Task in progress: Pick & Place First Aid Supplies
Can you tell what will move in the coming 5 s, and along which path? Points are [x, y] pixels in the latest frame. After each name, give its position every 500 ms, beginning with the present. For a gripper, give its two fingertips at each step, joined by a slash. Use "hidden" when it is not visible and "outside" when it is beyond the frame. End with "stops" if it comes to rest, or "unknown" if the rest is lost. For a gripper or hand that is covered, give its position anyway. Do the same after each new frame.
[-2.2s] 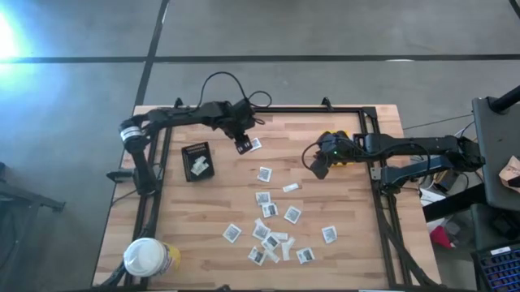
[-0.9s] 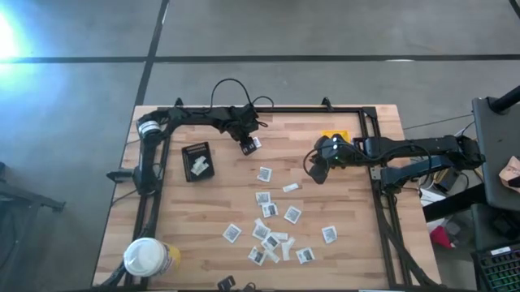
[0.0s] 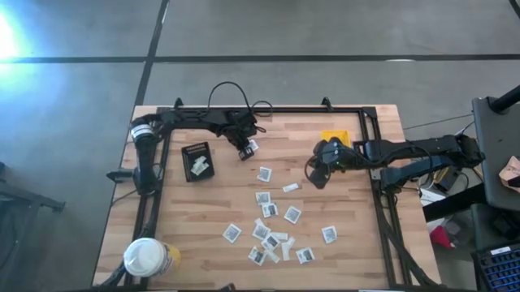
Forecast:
square white wipe packet: [252, 146] [259, 155] [267, 163] [275, 170] [287, 170] [293, 171] [294, 169] [296, 166] stops
robot's left gripper: [246, 145]/[246, 145] [254, 152]/[254, 152] [264, 164]/[264, 164] [272, 167]/[272, 167] [283, 168]/[283, 168] [289, 169]/[289, 169] [289, 166]/[289, 166] stops
robot's right gripper: [309, 164]/[310, 163] [301, 179]/[302, 177] [297, 196]/[297, 194] [296, 202]/[297, 200] [295, 191]/[296, 187] [301, 173]/[306, 165] [298, 173]/[303, 166] [298, 170]/[302, 165] stops

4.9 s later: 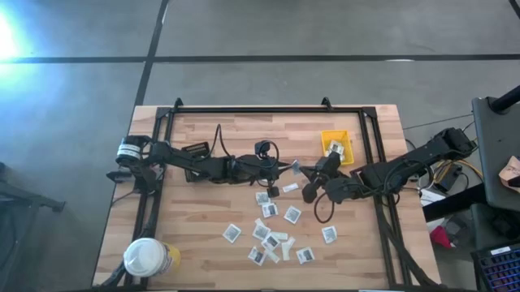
square white wipe packet: [296, 167] [307, 163] [314, 161] hidden [332, 149] stops
robot's left gripper: [290, 165]/[290, 166] [284, 159]/[286, 167] [269, 156]/[271, 164] [255, 158]/[257, 165] [250, 163]/[251, 170] [249, 164]/[251, 171] [249, 166]/[250, 173] [242, 173]/[243, 181] [241, 184]/[241, 192] [232, 192]/[232, 199] [224, 191]/[224, 198]
robot's right gripper: [300, 168]/[300, 168] [305, 168]/[305, 168] [325, 154]/[325, 154] [338, 143]/[338, 143] [342, 149]/[342, 149] [337, 149]/[337, 149] [337, 148]/[340, 145] [329, 148]/[333, 145] [318, 165]/[319, 163] [308, 175]/[308, 172] [307, 167]/[307, 164]

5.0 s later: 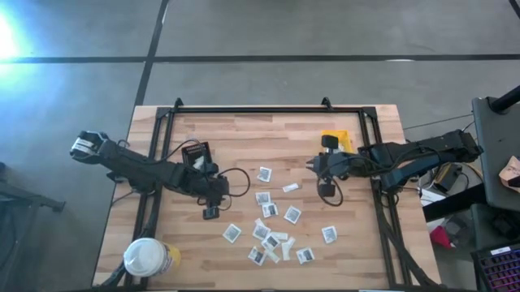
robot's left gripper: [224, 191]/[224, 198] [224, 191]/[225, 198] [224, 191]/[224, 198] [220, 191]/[221, 198] [217, 195]/[217, 202] [217, 196]/[217, 203] [217, 195]/[217, 203] [217, 195]/[217, 203] [217, 195]/[217, 203] [226, 194]/[226, 202] [244, 196]/[243, 204]
robot's right gripper: [307, 167]/[307, 164] [309, 162]/[309, 159] [300, 185]/[300, 179] [295, 194]/[294, 187] [287, 197]/[287, 192] [285, 197]/[285, 191] [285, 192]/[286, 187] [286, 190]/[286, 189] [287, 190]/[287, 190] [282, 190]/[282, 190] [271, 207]/[271, 207]

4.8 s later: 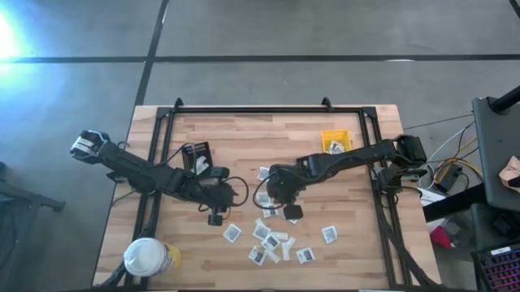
narrow white wrapped bandage: hidden [261, 210] [257, 210] [255, 209] [253, 209] [252, 207] [246, 198] hidden [204, 168] stops
robot's left gripper: [238, 195]/[237, 203] [250, 198]/[249, 206] [256, 200]/[254, 209] [257, 206]/[255, 214] [257, 208]/[256, 212] [256, 210]/[256, 210] [246, 198]/[246, 198] [224, 174]/[224, 174] [206, 160]/[206, 160] [199, 160]/[199, 160] [200, 166]/[200, 166]
robot's right gripper: [275, 203]/[275, 203] [263, 214]/[263, 214] [259, 215]/[259, 215] [255, 213]/[255, 213] [255, 213]/[255, 213] [255, 213]/[255, 213] [260, 203]/[257, 196] [270, 204]/[267, 197] [273, 204]/[271, 199] stops

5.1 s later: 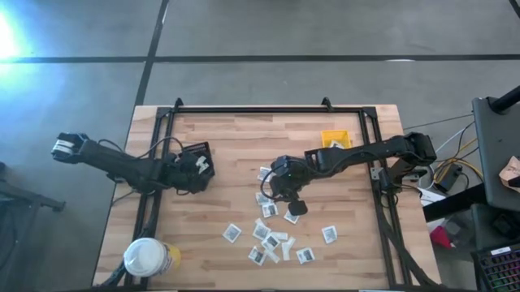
robot's left gripper: [200, 166]/[200, 166] [199, 166]/[201, 166] [196, 161]/[202, 166] [201, 155]/[207, 162] [218, 167]/[221, 175] [224, 176]/[226, 185] [218, 185]/[220, 195] [215, 194]/[217, 204] stops
robot's right gripper: [275, 202]/[273, 198] [274, 202]/[273, 199] [277, 200]/[276, 197] [276, 198]/[275, 195] [294, 201]/[293, 199] [301, 219]/[300, 217] [301, 227]/[301, 225] [299, 228]/[300, 225] [297, 227]/[297, 225] [292, 229]/[292, 224] [291, 225]/[291, 219]

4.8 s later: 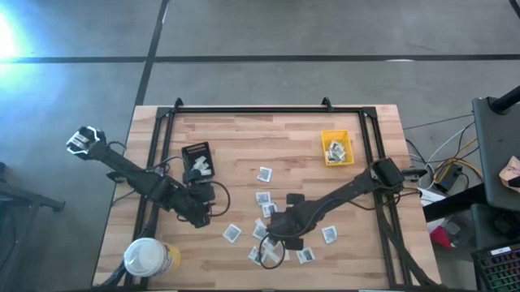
square white wipe packet: hidden hidden hidden hidden [296, 195] [303, 175] [320, 146] [334, 146] [336, 151] [337, 152] hidden
robot's left gripper: [213, 194]/[215, 203] [213, 194]/[215, 203] [212, 194]/[214, 203] [212, 194]/[214, 203] [212, 194]/[214, 203] [212, 194]/[214, 203] [212, 194]/[214, 203] [213, 193]/[215, 203] [215, 194]/[217, 203] [222, 183]/[225, 192] [227, 176]/[231, 186]
robot's right gripper: [290, 225]/[291, 219] [291, 224]/[292, 218] [292, 219]/[292, 218] [292, 217]/[292, 217] [294, 208]/[294, 208] [301, 183]/[301, 183] [318, 155]/[318, 155] [331, 146]/[331, 146] [333, 152]/[333, 152] [332, 152]/[334, 151] [323, 150]/[326, 147]

